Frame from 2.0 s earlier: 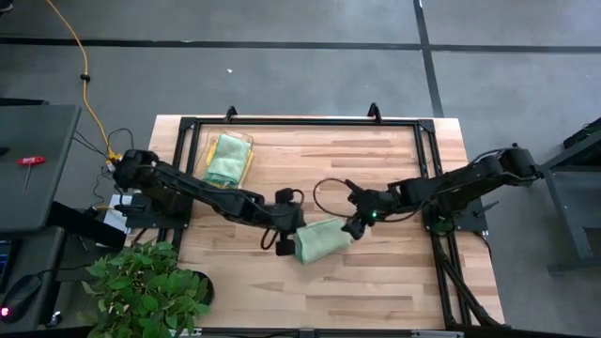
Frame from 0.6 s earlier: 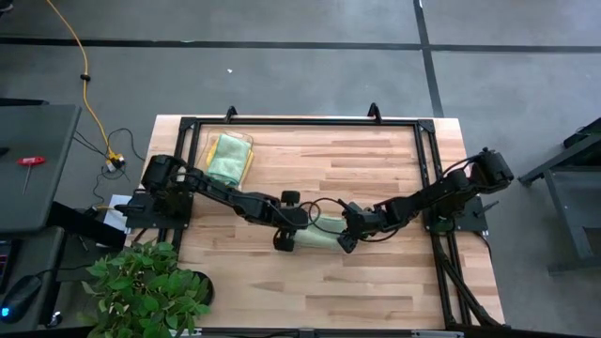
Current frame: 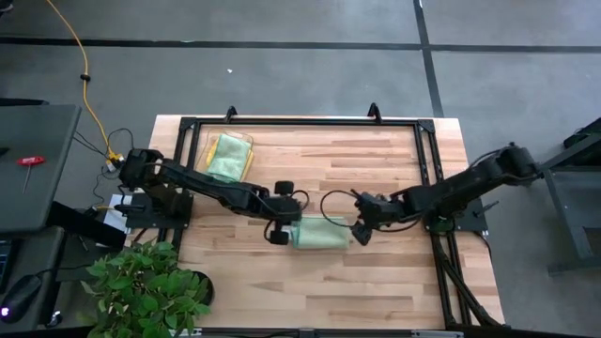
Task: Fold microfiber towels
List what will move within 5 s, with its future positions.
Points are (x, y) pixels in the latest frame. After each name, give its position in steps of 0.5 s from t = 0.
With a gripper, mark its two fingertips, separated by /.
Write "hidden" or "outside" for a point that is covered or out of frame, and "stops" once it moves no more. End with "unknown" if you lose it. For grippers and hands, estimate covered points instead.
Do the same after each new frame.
light green microfiber towel: (319, 233) (319, 233) (319, 232) (319, 231) (319, 231) (319, 231) (319, 231) (319, 231) (314, 225) (291, 191) (242, 146)
robot's left gripper: (298, 216)/(298, 216) (310, 227)/(310, 233) (321, 234)/(319, 250) (315, 235)/(313, 251) (314, 237)/(313, 250) (314, 237)/(313, 250) (314, 237)/(313, 250) (314, 235)/(312, 248) (308, 233)/(308, 234) (299, 189)/(299, 189) (228, 126)/(229, 126)
robot's right gripper: (350, 229)/(357, 219) (357, 216)/(365, 206) (356, 218)/(364, 208) (353, 220)/(361, 211) stops

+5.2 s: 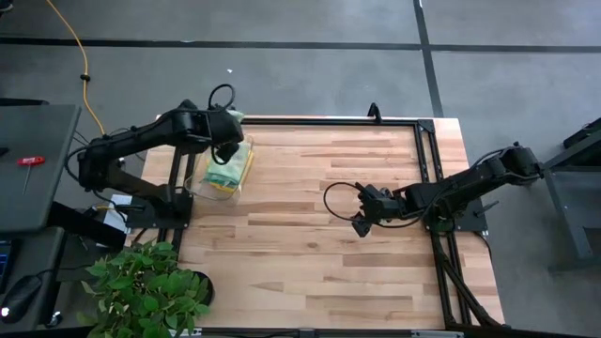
light green microfiber towel: (223, 129) (216, 150) (224, 159) (224, 162) (224, 162) (223, 162) (223, 162) (219, 164) (221, 163) stops
robot's left gripper: (213, 125)/(213, 125) (208, 140)/(208, 140) (224, 155)/(225, 156) (233, 166)/(234, 167) (228, 166)/(237, 172) (227, 144)/(239, 152) (229, 154)/(230, 154) (217, 159)/(217, 159) (224, 147)/(225, 148) (250, 134)/(252, 136) (284, 181)/(284, 184)

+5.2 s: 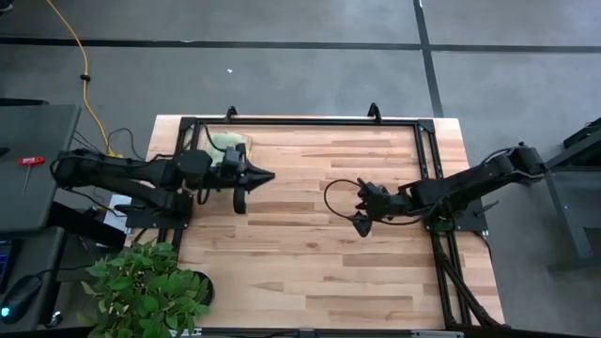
robot's left gripper: (276, 176)/(276, 176) (261, 177)/(261, 177) (243, 176)/(243, 176) (239, 187)/(239, 187) stops
robot's right gripper: (348, 218)/(356, 208) (363, 174)/(364, 173) (367, 176)/(367, 176) (367, 176)/(367, 176) (374, 181)/(374, 181) (388, 188)/(388, 188) (390, 203)/(390, 203) (381, 212)/(381, 212) stops

